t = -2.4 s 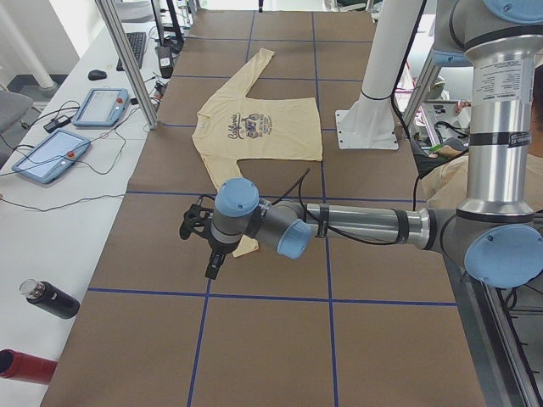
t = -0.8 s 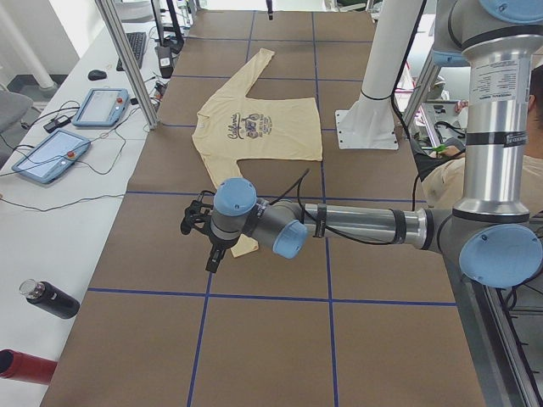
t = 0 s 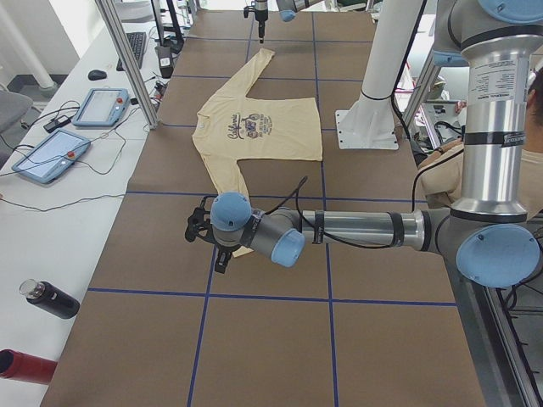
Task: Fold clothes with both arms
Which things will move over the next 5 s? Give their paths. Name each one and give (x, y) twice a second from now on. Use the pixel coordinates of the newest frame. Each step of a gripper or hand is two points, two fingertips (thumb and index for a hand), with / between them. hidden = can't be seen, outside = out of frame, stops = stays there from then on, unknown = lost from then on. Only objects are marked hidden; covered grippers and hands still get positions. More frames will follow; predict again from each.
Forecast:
robot's left gripper: (223, 264)/(233, 236) (223, 265)/(233, 237) (222, 264)/(233, 236) (222, 263)/(232, 235) (221, 262)/(232, 234) (221, 259)/(232, 232) (222, 260)/(233, 233) (222, 260)/(233, 233) (221, 258)/(233, 231) (220, 250)/(231, 223) (223, 249)/(230, 224)
robot's right gripper: (263, 42)/(264, 35) (262, 47)/(263, 40) (262, 51)/(263, 45) (264, 50)/(264, 49) (261, 46)/(261, 46) (243, 50)/(243, 50) (225, 81)/(225, 81) (212, 95)/(212, 95) (211, 120)/(211, 120) (212, 134)/(215, 132) (203, 127)/(214, 122)

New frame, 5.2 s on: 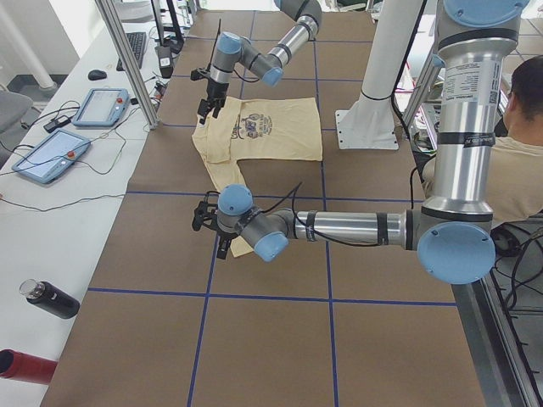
robot's left gripper: (222, 256)/(230, 232) (226, 254)/(232, 237) (230, 249)/(234, 234) (229, 252)/(233, 237) (231, 257)/(235, 242) (233, 259)/(236, 246) (233, 258)/(235, 247) (233, 257)/(235, 249) (234, 257)/(235, 249) (234, 257)/(235, 250) (235, 245)/(235, 245)
robot's right gripper: (205, 119)/(217, 113) (220, 100)/(231, 94) (228, 85)/(237, 80) (231, 81)/(240, 76) stops

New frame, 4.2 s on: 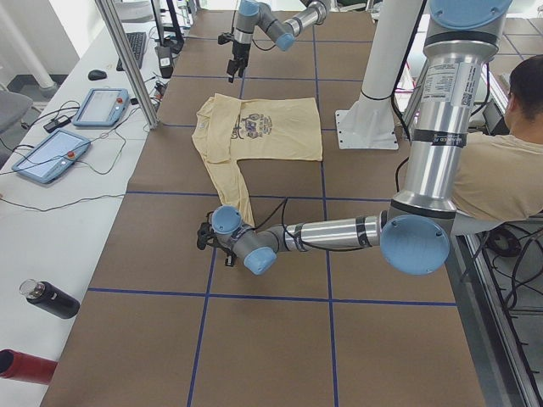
yellow long-sleeved shirt: (250, 142) (251, 141) (252, 139) (253, 137) (254, 133) stops
robot's left gripper: (234, 258)/(235, 250) (234, 255)/(235, 253) (234, 226)/(234, 226) (226, 158)/(226, 157) (232, 102)/(232, 102) (234, 82)/(234, 82) (236, 80)/(236, 80) (242, 82)/(241, 78) (244, 84)/(241, 75) (245, 106)/(243, 97) (243, 131)/(244, 120)
robot's right gripper: (232, 82)/(240, 77) (232, 83)/(241, 78) (232, 80)/(240, 75) (234, 68)/(241, 62) (237, 57)/(242, 50) (238, 52)/(242, 44) (239, 52)/(243, 44) (241, 50)/(245, 42) (242, 50)/(246, 42) (253, 60)/(258, 53) (283, 85)/(290, 79)

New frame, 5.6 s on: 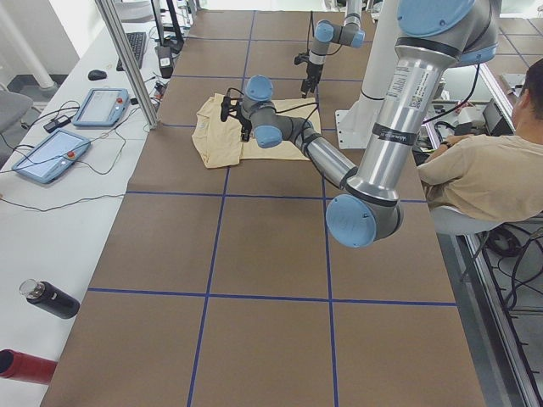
hand on the left: (462, 142)/(469, 136) outside outside outside outside outside (427, 156)/(420, 153) (438, 155)/(433, 152) (466, 143)/(465, 143) (494, 131)/(498, 135) (523, 118)/(531, 126)
robot's left gripper: (243, 140)/(245, 128) (243, 140)/(245, 128) (243, 140)/(245, 128) (243, 140)/(245, 128) (243, 140)/(245, 128) (244, 140)/(245, 128) (270, 146)/(267, 134) (309, 155)/(303, 145) (322, 159)/(316, 151) stops
robot's right gripper: (306, 98)/(314, 93) (308, 99)/(316, 94) (308, 100)/(316, 95) (310, 101)/(317, 96) (312, 100)/(316, 98) (315, 98)/(315, 97) (316, 94)/(316, 94) stops

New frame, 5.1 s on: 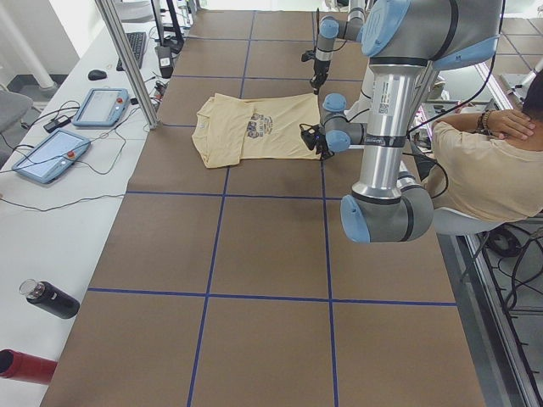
yellow long-sleeved shirt: (256, 129) (256, 129) (256, 129) (259, 127) (262, 126) (263, 125) (255, 126) (247, 126) (240, 127) stops
hand on the left: (526, 117)/(535, 125) (531, 112)/(538, 119) (534, 107)/(541, 114) (499, 119)/(501, 122) (464, 130)/(462, 130) (436, 139)/(431, 136) outside outside outside outside outside
robot's left gripper: (322, 160)/(318, 154) (322, 161)/(318, 156) (321, 159)/(319, 156) (321, 155)/(321, 155) (328, 146)/(328, 146) (323, 134)/(323, 134) (271, 135)/(271, 134) (233, 144)/(233, 144) (218, 148)/(218, 148) (207, 153)/(207, 153) (207, 155)/(207, 154)
robot's right gripper: (317, 94)/(317, 93) (317, 94)/(317, 93) (317, 93)/(317, 93) (317, 93)/(317, 93) (325, 86)/(325, 85) (320, 79)/(320, 79) (279, 79)/(279, 78) (245, 78)/(245, 78) (229, 87)/(229, 87) (225, 93)/(226, 93) (223, 95)/(226, 93)

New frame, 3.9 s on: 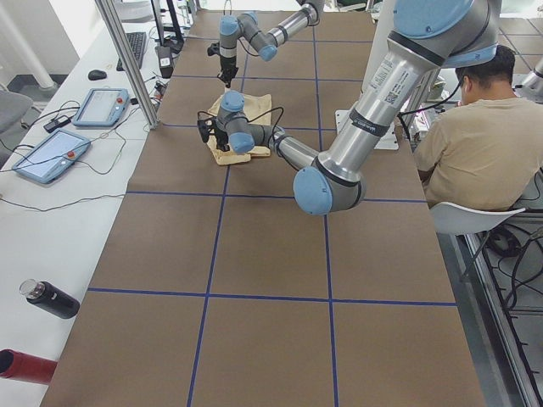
yellow long-sleeved shirt: (240, 127) (239, 128) (238, 128) (238, 128) (238, 128) (238, 128) (238, 128) (238, 128) (238, 128) (239, 127) (265, 117)
robot's left gripper: (221, 148)/(221, 147) (208, 153)/(208, 153) (207, 155)/(207, 154) (205, 153)/(204, 149) (211, 146)/(209, 139) (209, 145)/(207, 138) (206, 145)/(204, 139) (205, 148)/(204, 141) (204, 151)/(203, 145) (205, 152)/(204, 146) (218, 138)/(217, 132)
robot's right gripper: (230, 86)/(230, 86) (225, 93)/(226, 92) (224, 95)/(225, 94) (218, 95)/(225, 90) (231, 81)/(240, 78) (253, 84)/(263, 82) (262, 95)/(272, 93) (263, 98)/(272, 95) (266, 98)/(268, 97) (269, 93)/(269, 93) (302, 89)/(303, 89)

